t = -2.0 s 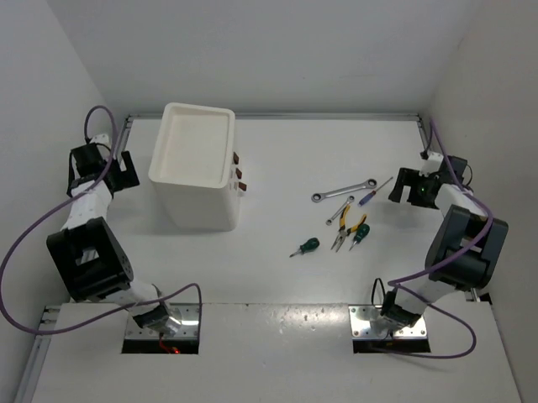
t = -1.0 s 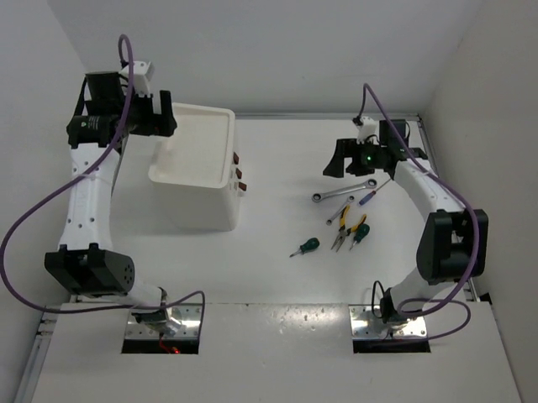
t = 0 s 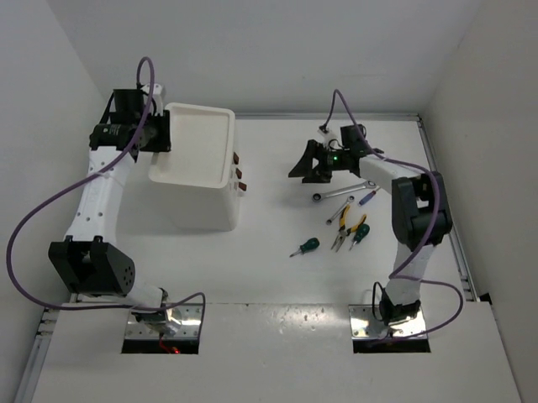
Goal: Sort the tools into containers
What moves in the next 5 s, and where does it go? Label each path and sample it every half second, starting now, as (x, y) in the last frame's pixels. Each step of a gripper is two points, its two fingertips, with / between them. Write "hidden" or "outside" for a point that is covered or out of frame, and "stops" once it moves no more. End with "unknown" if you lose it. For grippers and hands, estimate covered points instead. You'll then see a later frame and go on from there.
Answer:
white drawer with brown handle: (208, 186) (208, 186) (208, 186) (208, 186) (210, 186) (225, 187) (240, 188) stops
robot's left gripper: (158, 143)/(171, 144) (161, 145)/(165, 145) (161, 145)/(166, 145) (162, 144)/(166, 144) (162, 144)/(167, 144) (163, 143)/(167, 143) (163, 142)/(167, 143) (154, 138)/(184, 140) (135, 110)/(169, 113) (130, 142)/(162, 143) (117, 143)/(151, 143)
robot's right gripper: (289, 175)/(301, 181) (264, 174)/(270, 180) (246, 184)/(251, 193) (242, 181)/(246, 190) (241, 185)/(242, 186) (260, 188)/(260, 189) (277, 186)/(279, 189) (281, 185)/(287, 192) (306, 195)/(314, 186) (316, 243)/(311, 221) (314, 251)/(306, 229)

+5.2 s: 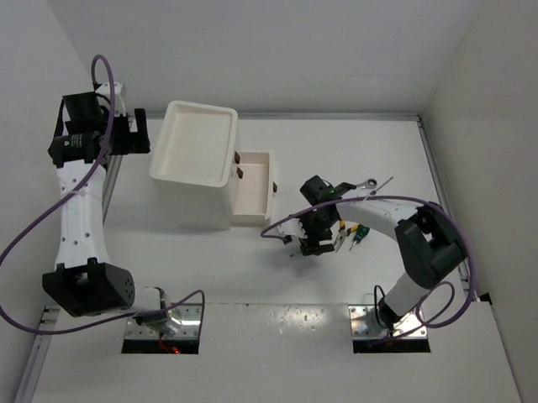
stubby green screwdriver: (306, 247) (305, 247) (301, 241) (280, 202) (256, 167) (251, 186) (255, 190) (253, 196) stops
stubby green screwdriver: (360, 236) (360, 236) (360, 236) (360, 236) (360, 236) (360, 236) (360, 236) (360, 236) (360, 236) (357, 233) (341, 217)
robot's right gripper: (316, 255)/(307, 234) (312, 254)/(305, 239) (309, 249)/(307, 241) (284, 201)/(287, 191) (255, 172)/(261, 171) (244, 174)/(259, 175) (333, 173)/(353, 176) (352, 229)/(371, 237) (353, 231)/(370, 240) (358, 234)/(366, 238) (341, 216)/(348, 220)

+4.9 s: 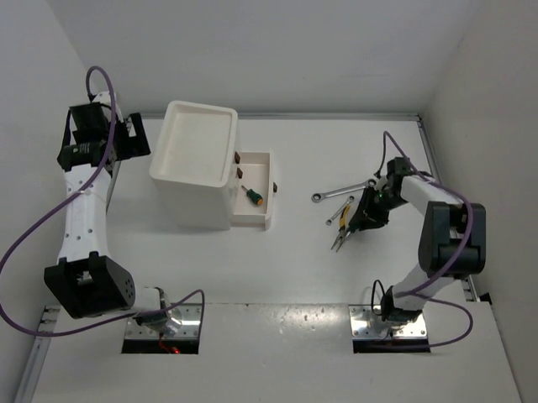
white drawer with brown handle: (240, 188) (240, 188) (240, 188) (240, 188) (240, 188) (240, 188) (240, 188) (230, 188) (214, 187) stops
stubby green screwdriver: (253, 196) (253, 196) (253, 196) (250, 197) (250, 197) (249, 197) (248, 197) (240, 198) hidden hidden hidden
stubby green screwdriver: (353, 228) (292, 171) (255, 172) (253, 173) (242, 186) (241, 189) (241, 189) (235, 191) hidden hidden hidden
robot's left gripper: (114, 150)/(146, 145) (119, 147)/(150, 143) (124, 148)/(154, 143) (125, 144)/(156, 140) (145, 133)/(175, 133) (164, 138)/(177, 140) (166, 140)/(171, 140) stops
robot's right gripper: (350, 224)/(358, 228) (288, 164)/(294, 166) (256, 168)/(261, 171) (249, 162)/(264, 167) (291, 159)/(307, 161) (294, 192)/(309, 190) (275, 200)/(289, 196) (264, 193)/(278, 190) (247, 190)/(262, 190) (247, 191)/(258, 197) (255, 164)/(258, 174)

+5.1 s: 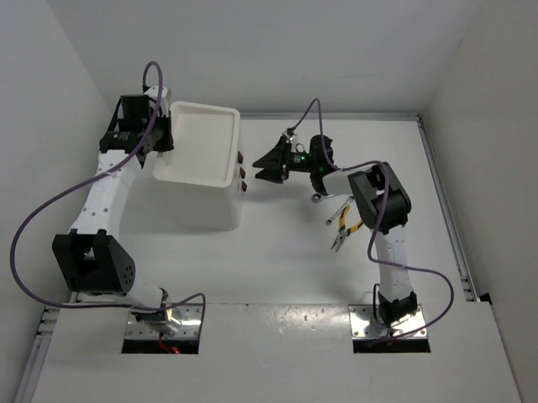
white drawer with brown handle: (206, 170) (207, 170) (207, 170) (208, 170) (215, 171) (225, 172) (233, 173) stops
robot's left gripper: (169, 140)/(174, 141) (170, 140)/(175, 141) (171, 140)/(176, 141) (171, 140)/(176, 141) (170, 140)/(175, 141) (170, 141)/(174, 141) (170, 141)/(174, 141) (170, 140)/(174, 141) (161, 142)/(186, 143) (140, 106)/(173, 110) (120, 119)/(157, 120)
robot's right gripper: (253, 165)/(255, 175) (246, 167)/(248, 177) (243, 172)/(244, 182) (244, 175)/(244, 176) (255, 171)/(255, 171) (269, 176)/(269, 176) (276, 177)/(276, 178) (279, 173)/(279, 180) (284, 167)/(286, 176) (320, 170)/(333, 172) (356, 218)/(369, 221)

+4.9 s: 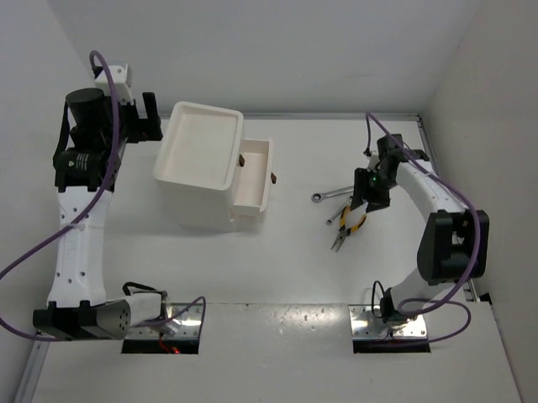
thin blue screwdriver: (375, 191) (375, 191) (375, 191) (375, 191) (375, 191) (371, 186) (363, 174) (297, 158) (263, 168) (248, 182) (246, 184)
robot's left gripper: (121, 117)/(158, 118) (119, 123)/(156, 123) (121, 125)/(158, 126) (124, 128)/(160, 129) (125, 129)/(161, 129) (126, 130)/(162, 131) (130, 134)/(165, 134) (132, 134)/(166, 133) (132, 134)/(166, 132) (138, 137)/(171, 136) (152, 139)/(176, 140)
robot's right gripper: (352, 209)/(366, 211) (361, 226)/(372, 229) (363, 214)/(374, 219) (361, 201)/(372, 210) (362, 196)/(371, 204) (367, 197)/(370, 200) (365, 201)/(368, 203) (295, 170)/(298, 171) (259, 180)/(262, 181) (247, 175)/(260, 183) (295, 160)/(304, 159)

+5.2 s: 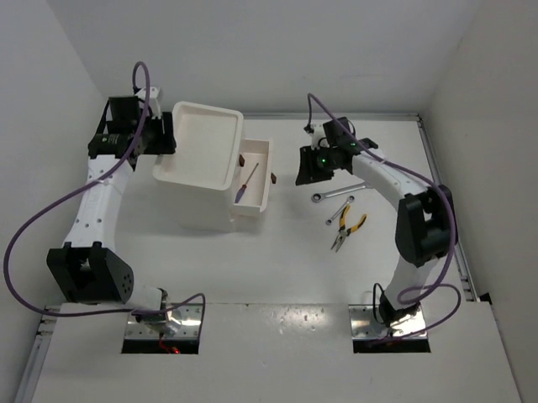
white drawer with brown handle: (236, 174) (236, 174) (227, 174) (212, 172) stops
white drawer with brown handle: (202, 155) (202, 155) (202, 155) (202, 155) (202, 155) (203, 156) (204, 156) (205, 156) (212, 157) (223, 158) (235, 160)
robot's left gripper: (157, 143)/(176, 144) (167, 147)/(172, 148) (168, 148)/(173, 148) stops
robot's right gripper: (297, 183)/(305, 182) (280, 193)/(288, 190) (265, 191)/(273, 187) (248, 182)/(256, 176) (245, 171)/(251, 169) (258, 159)/(259, 167) (249, 158)/(249, 167) (244, 157)/(244, 165) (248, 161)/(248, 162) (274, 159)/(274, 160) (289, 160)/(289, 160)

